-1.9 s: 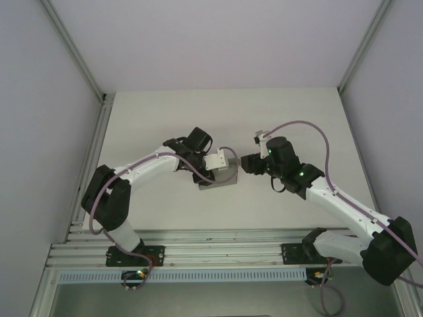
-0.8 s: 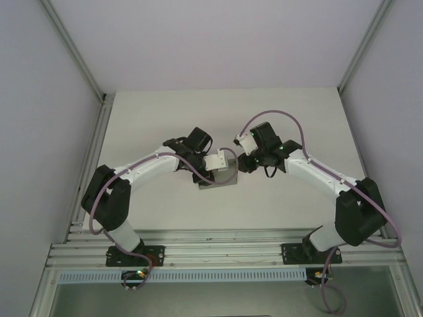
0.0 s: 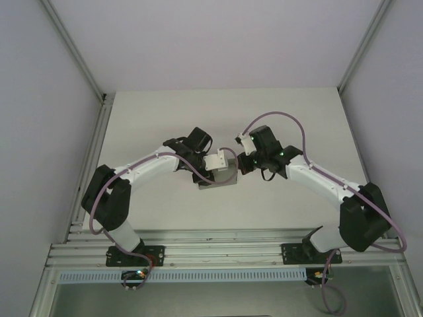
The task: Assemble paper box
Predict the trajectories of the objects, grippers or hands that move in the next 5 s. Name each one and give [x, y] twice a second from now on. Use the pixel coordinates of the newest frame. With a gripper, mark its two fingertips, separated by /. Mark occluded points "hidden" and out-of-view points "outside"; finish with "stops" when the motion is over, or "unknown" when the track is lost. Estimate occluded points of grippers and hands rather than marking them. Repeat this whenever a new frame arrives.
robot's left gripper: [212, 169]/[214, 179] [211, 168]/[213, 178] [210, 167]/[213, 179] [210, 163]/[215, 178] [208, 153]/[216, 176] [186, 151]/[202, 165] [185, 165]/[194, 171] [191, 169]/[192, 170] [192, 171]/[192, 171] [195, 169]/[195, 169] [196, 173]/[196, 173]
robot's right gripper: [236, 161]/[236, 161] [234, 161]/[234, 161] [234, 165]/[234, 165] [234, 165]/[234, 165] [233, 168]/[233, 168] [234, 169]/[234, 169] [232, 169]/[233, 169] [233, 169]/[233, 169] [232, 171]/[232, 171] stops

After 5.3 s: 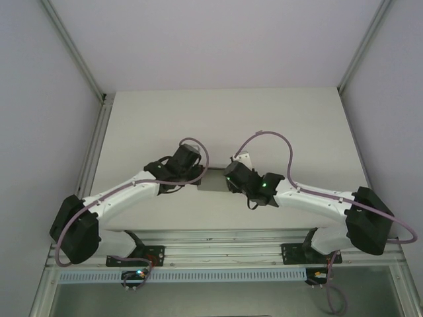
robot's left gripper: [197, 172]/[198, 172] [199, 171]/[199, 171] [199, 171]/[199, 171] [193, 179]/[201, 181] [184, 170]/[203, 166] [196, 178]/[204, 175] [200, 173]/[202, 173] [201, 173]/[202, 173] [193, 172]/[206, 172] [157, 144]/[181, 142] [135, 160]/[158, 153]
robot's right gripper: [230, 176]/[242, 174] [227, 162]/[247, 161] [232, 164]/[246, 165] [233, 166]/[240, 168] [233, 166]/[239, 168] [234, 168]/[239, 170] [238, 168]/[239, 168] [238, 166]/[238, 166] [235, 168]/[243, 169] [219, 169]/[236, 155] [217, 185]/[216, 161]

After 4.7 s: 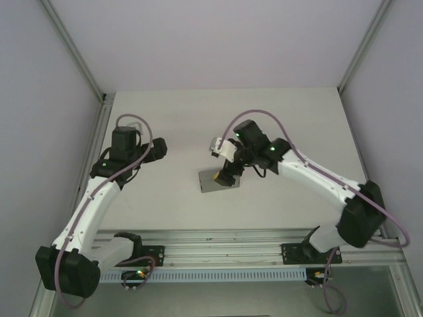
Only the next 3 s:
grey paper box: [219, 180] [219, 179] [219, 175] [220, 169] stops
robot's left gripper: [137, 149]/[160, 142] [135, 160]/[158, 153] [134, 161]/[158, 154] [133, 161]/[156, 153] [131, 159]/[155, 151] [118, 152]/[143, 146] [118, 159]/[141, 154]
robot's right gripper: [215, 176]/[221, 153] [216, 183]/[214, 164] [217, 182]/[216, 173] [218, 161]/[218, 152] [220, 182]/[219, 160] [243, 148]/[263, 131] [282, 154]/[306, 152]

